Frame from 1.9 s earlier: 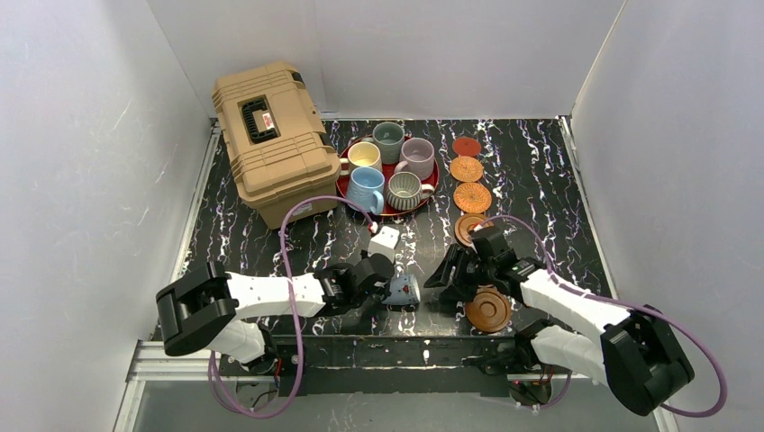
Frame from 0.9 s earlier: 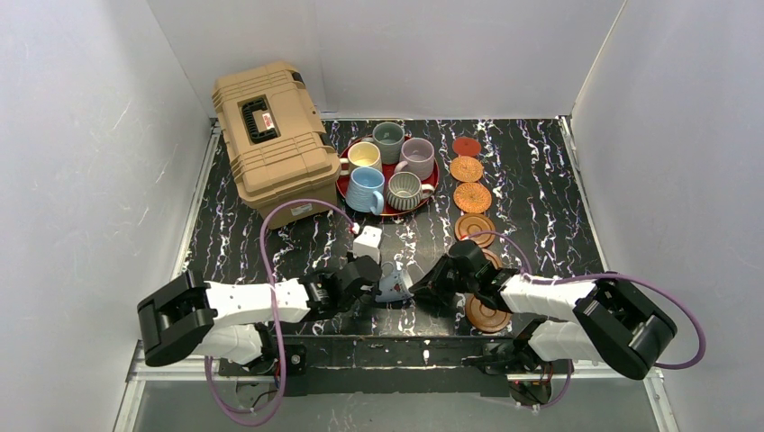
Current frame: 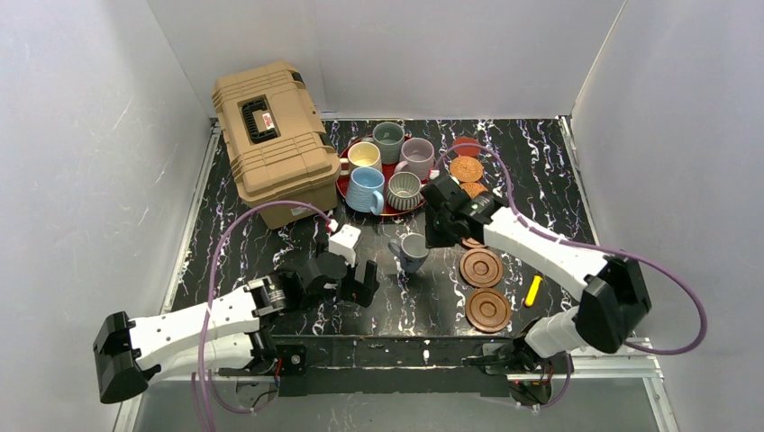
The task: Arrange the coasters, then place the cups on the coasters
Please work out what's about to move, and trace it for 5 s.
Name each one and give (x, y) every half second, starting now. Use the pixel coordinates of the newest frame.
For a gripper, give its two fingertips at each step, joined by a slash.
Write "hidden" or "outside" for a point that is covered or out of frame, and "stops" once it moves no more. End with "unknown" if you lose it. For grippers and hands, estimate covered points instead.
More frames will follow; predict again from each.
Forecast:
small gray-blue cup: (411, 252) (427, 261) (426, 261) (430, 262) (432, 263) (434, 264) (434, 251) (462, 189) (464, 160) (468, 148) (469, 142)
robot's left gripper: (348, 270)/(379, 283) (341, 256)/(371, 273) (333, 250)/(361, 271) (332, 250)/(360, 271) (328, 248)/(357, 267) (324, 246)/(354, 265) stops
robot's right gripper: (428, 245)/(428, 245) (442, 248)/(442, 248) (437, 247)/(438, 246) (431, 251)/(457, 238) (438, 256)/(466, 258) (450, 261)/(459, 263) (453, 250)/(453, 250) (478, 187)/(479, 187) (481, 161)/(481, 161) (484, 150)/(484, 150) (484, 147)/(484, 147)

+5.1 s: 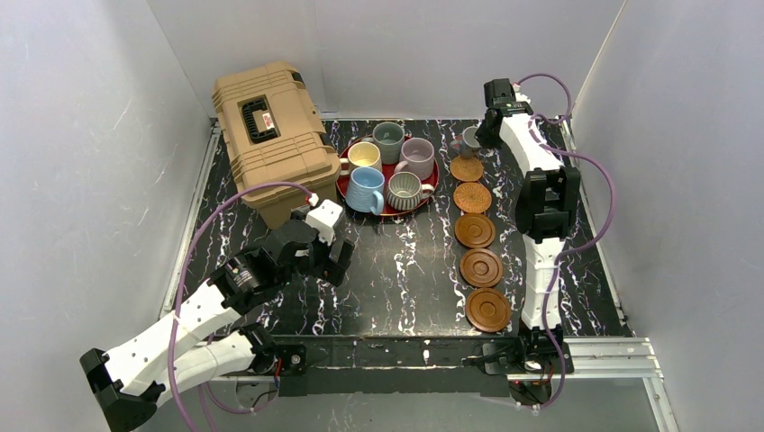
robot's left gripper: (320, 243)/(351, 261) (320, 243)/(351, 261) (320, 243)/(351, 261) (320, 243)/(351, 261) (320, 243)/(351, 261) (320, 243)/(351, 261) (316, 240)/(348, 257) (321, 227)/(355, 240) (343, 214)/(375, 231) stops
robot's right gripper: (485, 144)/(485, 144) (483, 142)/(483, 142) (483, 139)/(483, 140) (485, 140)/(485, 140) (482, 132)/(488, 137) (475, 126)/(491, 139) (474, 116)/(497, 130) (451, 135)/(478, 139) (415, 187)/(437, 179) (404, 186)/(420, 177) (416, 179)/(416, 179)

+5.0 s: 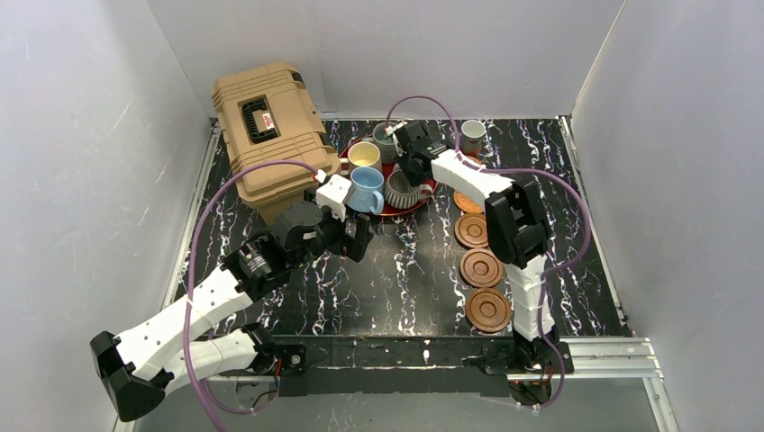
striped ribbed cup: (405, 190) (412, 199) (422, 212) (419, 250) (420, 255) (421, 258) (421, 257) (421, 257) (418, 257) (415, 258) (412, 259)
robot's left gripper: (341, 217)/(373, 233) (338, 215)/(370, 231) (347, 222)/(377, 226) (371, 254)/(401, 250) (375, 260)/(405, 255) (376, 259)/(406, 254) (361, 255)/(392, 258) (349, 240)/(380, 251) (344, 231)/(375, 243) (336, 231)/(367, 240) (323, 224)/(356, 233)
robot's right gripper: (416, 179)/(416, 179) (433, 166)/(434, 166) (446, 207)/(447, 207) (446, 250)/(446, 250) (444, 256)/(444, 256) (432, 251)/(448, 255) (461, 251)/(479, 258) (447, 269)/(462, 271) (417, 291)/(431, 291) (381, 286)/(395, 285) (389, 267)/(414, 265)

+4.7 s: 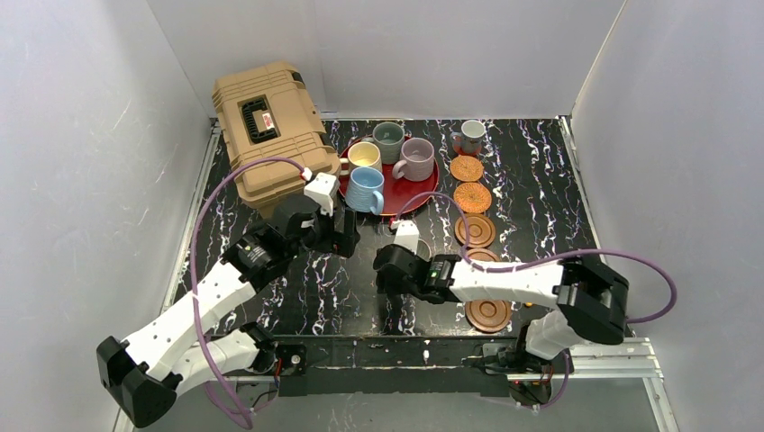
striped ribbed cup: (413, 259) (412, 259) (412, 259) (411, 259) (426, 232) (460, 187) (467, 165) stops
robot's right gripper: (377, 281)/(395, 279) (420, 243)/(448, 242) (422, 245)/(443, 237) (429, 249)/(430, 248) (449, 224)/(450, 224) (487, 176)/(488, 176) (487, 159)/(487, 159) stops

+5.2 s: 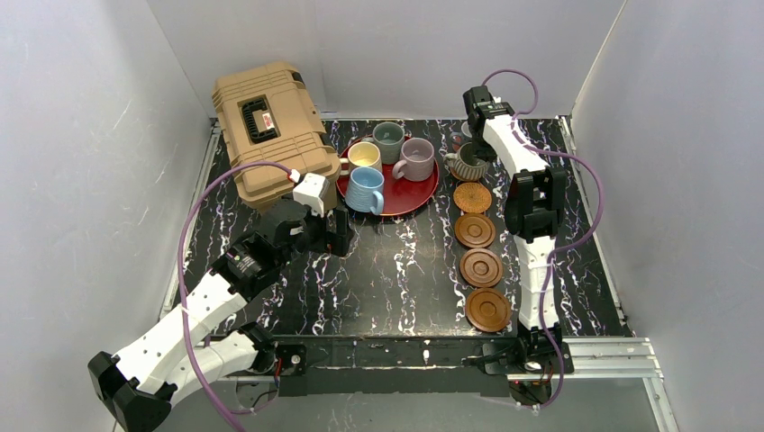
robot's left gripper: (321, 222)/(354, 231) (321, 223)/(354, 232) (321, 223)/(354, 232) (323, 222)/(355, 231) (336, 226)/(365, 238) (360, 220)/(391, 224) (364, 210)/(386, 214) (363, 203)/(382, 206) (357, 206)/(372, 208) (354, 203)/(373, 205) (363, 203)/(367, 203)
robot's right gripper: (490, 160)/(491, 160) (490, 158)/(494, 158) (488, 156)/(499, 156) (480, 156)/(500, 156) (476, 143)/(507, 147) (482, 178)/(515, 188) (475, 190)/(506, 201) (470, 192)/(500, 202) stops

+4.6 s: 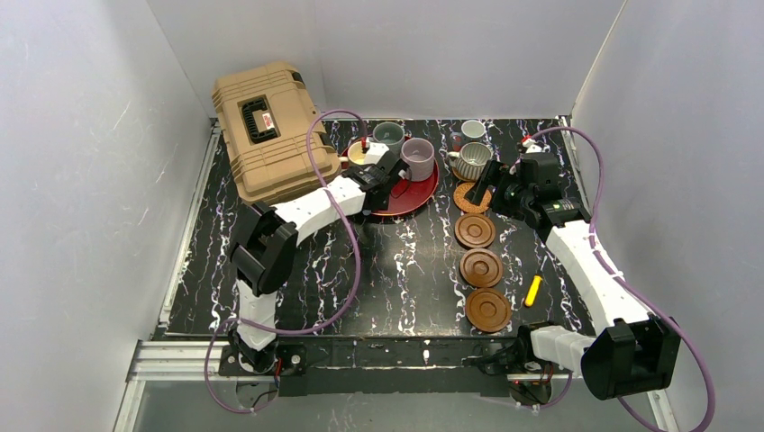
large light blue mug: hidden (366, 196) (369, 204) (382, 236) (393, 270) (397, 284) (409, 264) (442, 220) (462, 197) (465, 195) (470, 191)
robot's left gripper: (356, 201)/(372, 202) (364, 203)/(368, 203) (361, 204)/(365, 205) (368, 239)/(371, 241) (382, 275)/(384, 278) (384, 283)/(386, 287) (383, 268)/(395, 289) (365, 235)/(390, 261) (334, 221)/(365, 237) stops
robot's right gripper: (466, 194)/(495, 205) (466, 194)/(495, 205) (465, 197)/(493, 207) (437, 214)/(461, 220) (411, 247)/(431, 250) (407, 282)/(420, 283) (421, 273)/(423, 273) (466, 218)/(469, 218) (485, 203)/(488, 203) (486, 195)/(489, 195) (492, 192)/(495, 192)

